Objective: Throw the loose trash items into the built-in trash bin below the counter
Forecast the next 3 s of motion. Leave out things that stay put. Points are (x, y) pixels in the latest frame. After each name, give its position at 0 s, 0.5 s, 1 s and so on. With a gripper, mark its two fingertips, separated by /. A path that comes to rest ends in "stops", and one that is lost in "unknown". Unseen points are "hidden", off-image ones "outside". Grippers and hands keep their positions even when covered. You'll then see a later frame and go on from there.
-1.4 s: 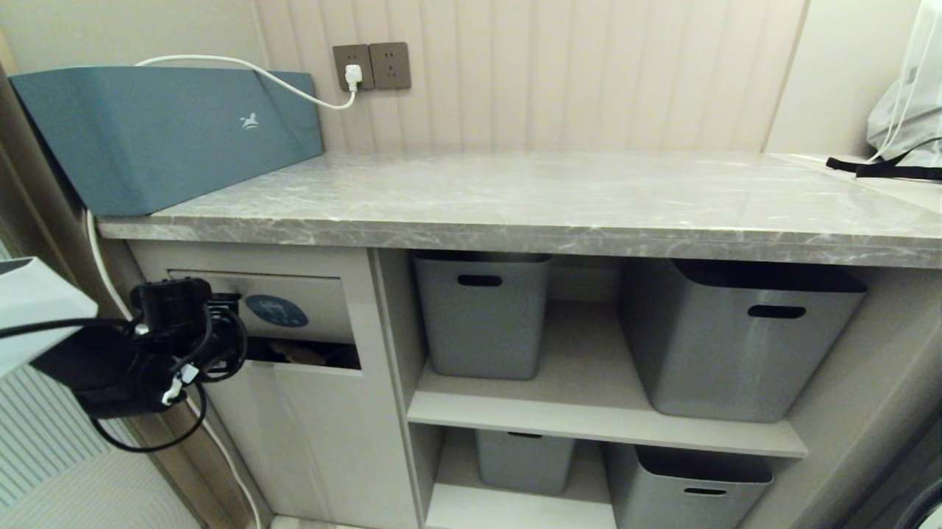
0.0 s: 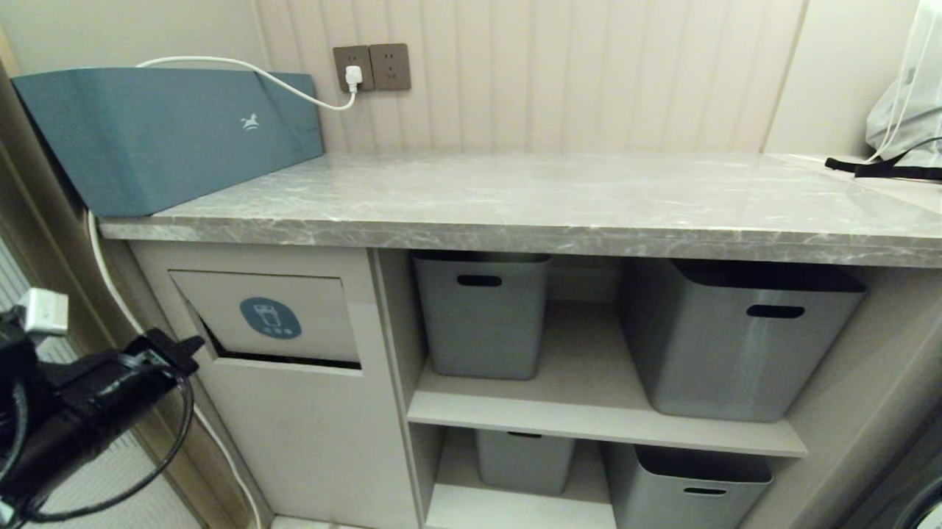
robot's left gripper: (190, 342)/(192, 341) (190, 465)/(193, 464) outside outside outside outside outside

